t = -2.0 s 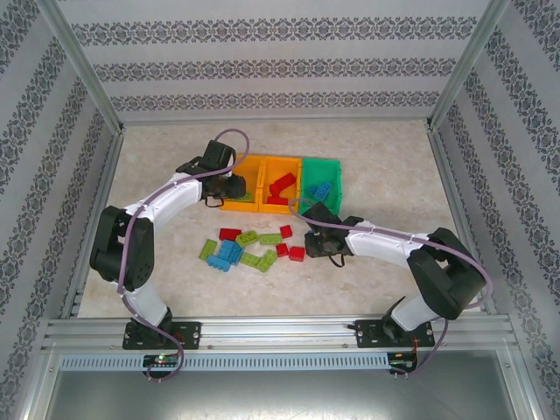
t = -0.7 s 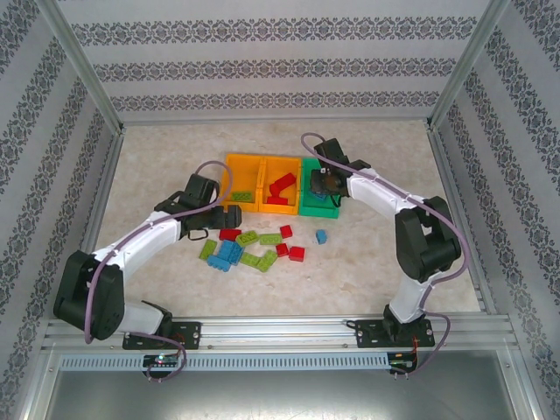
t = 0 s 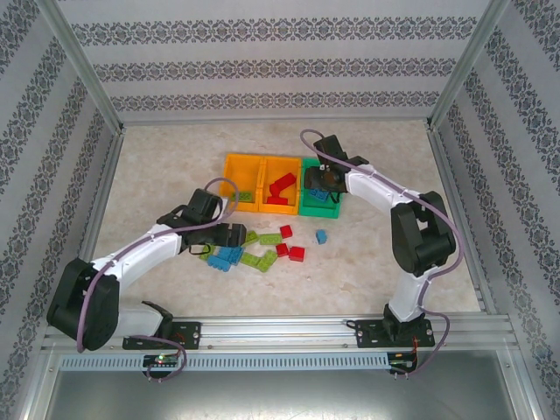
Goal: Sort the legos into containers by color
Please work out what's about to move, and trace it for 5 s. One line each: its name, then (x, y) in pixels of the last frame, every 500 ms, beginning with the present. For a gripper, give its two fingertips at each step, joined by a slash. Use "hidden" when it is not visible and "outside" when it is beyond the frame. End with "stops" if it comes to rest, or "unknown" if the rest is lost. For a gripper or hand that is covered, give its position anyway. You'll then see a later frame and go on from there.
long lime brick: (248, 238) hidden hidden hidden hidden hidden hidden hidden (242, 177) stops
robot's left gripper: (216, 232)/(241, 236) (230, 233)/(251, 244) (238, 232)/(255, 244) (242, 236)/(254, 246) (245, 237)/(252, 243) (245, 219)/(253, 224) (232, 180)/(241, 181) (228, 178)/(256, 178) (221, 189)/(250, 189) (214, 198)/(243, 198) (205, 203)/(235, 202)
robot's right gripper: (311, 182)/(329, 183) (312, 181)/(332, 183) (312, 181)/(332, 183) (312, 181)/(332, 183) (316, 182)/(336, 185) (316, 184)/(336, 187) (307, 194)/(327, 194) (304, 205)/(325, 204) (290, 249)/(306, 234) (295, 265)/(306, 246) (295, 263)/(301, 251)

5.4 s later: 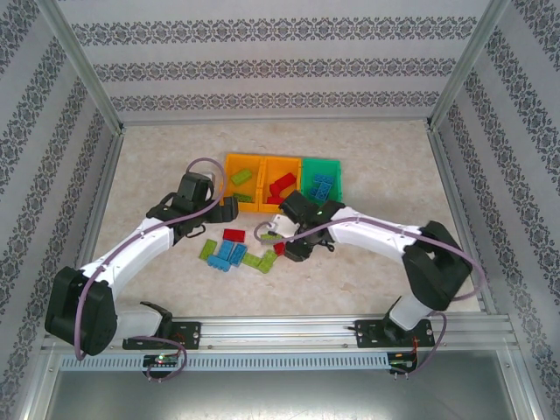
long red brick: (234, 235) (234, 235) hidden hidden hidden hidden hidden hidden hidden (277, 175) (277, 175)
robot's left gripper: (201, 207)/(232, 206) (204, 216)/(234, 216) (216, 229)/(245, 233) (220, 232)/(247, 236) (223, 232)/(246, 236) (227, 231)/(244, 235) (243, 196)/(261, 199) (272, 170)/(289, 173) (268, 172)/(295, 177) (260, 180)/(288, 184) (248, 192)/(276, 196)
robot's right gripper: (292, 253)/(296, 245) (282, 195)/(290, 191) (286, 174)/(295, 173) (288, 176)/(301, 175) (293, 179)/(314, 178) (316, 187)/(339, 187) (326, 201)/(348, 201) (325, 217)/(347, 216) (316, 235)/(331, 233) (320, 230)/(326, 229) (322, 182)/(328, 183)

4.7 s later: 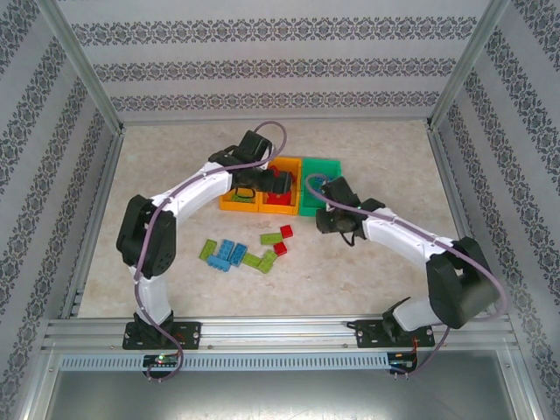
small lime brick: (264, 265) (264, 265) (264, 265) (264, 265) hidden hidden hidden hidden hidden hidden (242, 193)
robot's left gripper: (257, 182)/(285, 186) (243, 197)/(272, 202) (225, 218)/(254, 225) (233, 234)/(257, 243) (247, 246)/(268, 259) (261, 256)/(278, 276) (259, 256)/(272, 272) (262, 259)/(269, 269) (264, 241)/(273, 250) (241, 189)/(252, 194) (236, 179)/(249, 184)
robot's right gripper: (322, 221)/(329, 220) (318, 177)/(324, 178) (311, 173)/(324, 176) (313, 181)/(330, 185) (310, 189)/(329, 191) (314, 193)/(334, 195) (317, 194)/(337, 196) (319, 193)/(339, 195) (319, 193)/(339, 196) (319, 193)/(339, 196) (310, 201)/(330, 202)

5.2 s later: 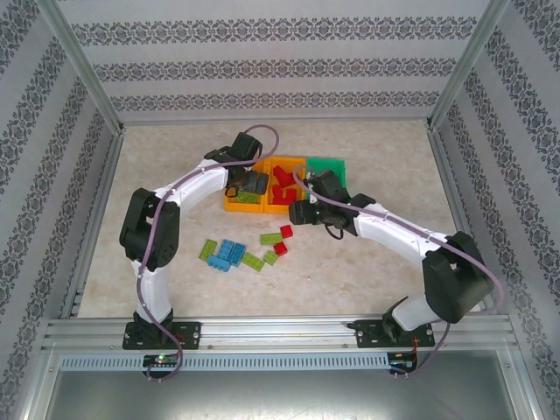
small red brick: (286, 231) hidden hidden hidden hidden hidden hidden hidden (296, 176) stops
robot's left gripper: (230, 180)/(259, 186) (225, 188)/(255, 191) (214, 202)/(245, 205) (213, 203)/(244, 205) (211, 208)/(242, 210) (210, 212)/(240, 215) (221, 218)/(251, 223) (241, 234)/(269, 245) (252, 229)/(279, 240) (260, 229)/(287, 240) (261, 228)/(284, 239)
robot's right gripper: (295, 213)/(314, 211) (283, 235)/(302, 230) (281, 232)/(298, 228) (291, 236)/(302, 234) (290, 232)/(299, 231) (292, 209)/(300, 208) (291, 172)/(298, 172) (293, 165)/(303, 166) (292, 167)/(308, 168) (299, 175)/(317, 176) (302, 176)/(320, 177)

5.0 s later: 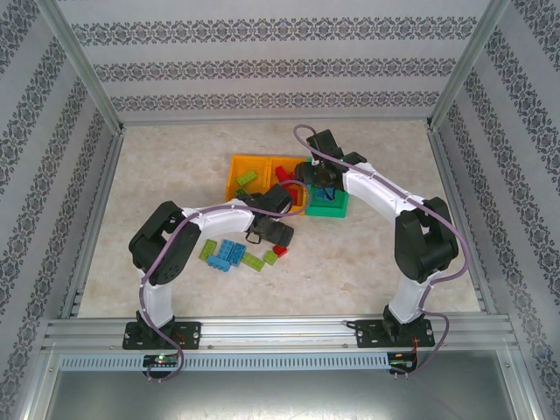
robot's left gripper: (261, 229)/(284, 239) (263, 230)/(280, 237) (255, 224)/(272, 232) (240, 191)/(259, 197) (238, 171)/(256, 175) (233, 172)/(261, 177) (219, 191)/(248, 194) (211, 209)/(241, 210) (209, 213)/(239, 213) (210, 216)/(239, 217) (207, 218)/(237, 218)
robot's right gripper: (302, 177)/(321, 177) (307, 179)/(326, 180) (312, 184)/(331, 186) (313, 186)/(332, 187) (314, 193)/(335, 193) (302, 223)/(324, 219) (279, 252)/(299, 241) (278, 250)/(293, 242) (288, 243)/(302, 237) (282, 245)/(303, 240) (283, 244)/(295, 242)

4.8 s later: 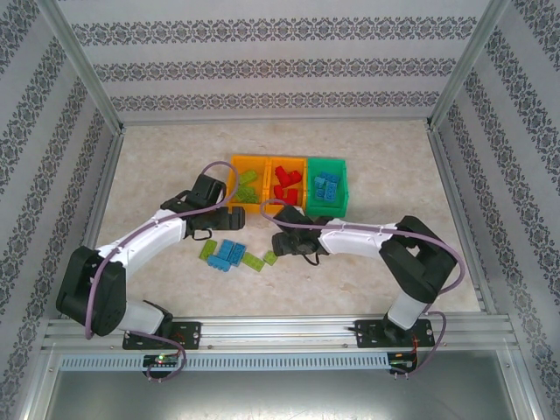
robot's left gripper: (208, 218)/(238, 218) (206, 218)/(236, 218) (203, 226)/(233, 227) (208, 230)/(237, 233) (215, 235)/(243, 242) (228, 239)/(252, 249) (242, 249)/(261, 260) (259, 253)/(278, 265) (269, 254)/(277, 260) (257, 206)/(266, 209) (249, 176)/(259, 178)
robot's right gripper: (280, 246)/(300, 242) (285, 243)/(294, 242) (289, 187)/(298, 187) (286, 175)/(297, 175) (283, 172)/(301, 172) (291, 181)/(311, 181) (301, 200)/(322, 199) (317, 203)/(339, 204) (325, 204)/(346, 207) (319, 217)/(340, 217) (294, 233)/(315, 227)

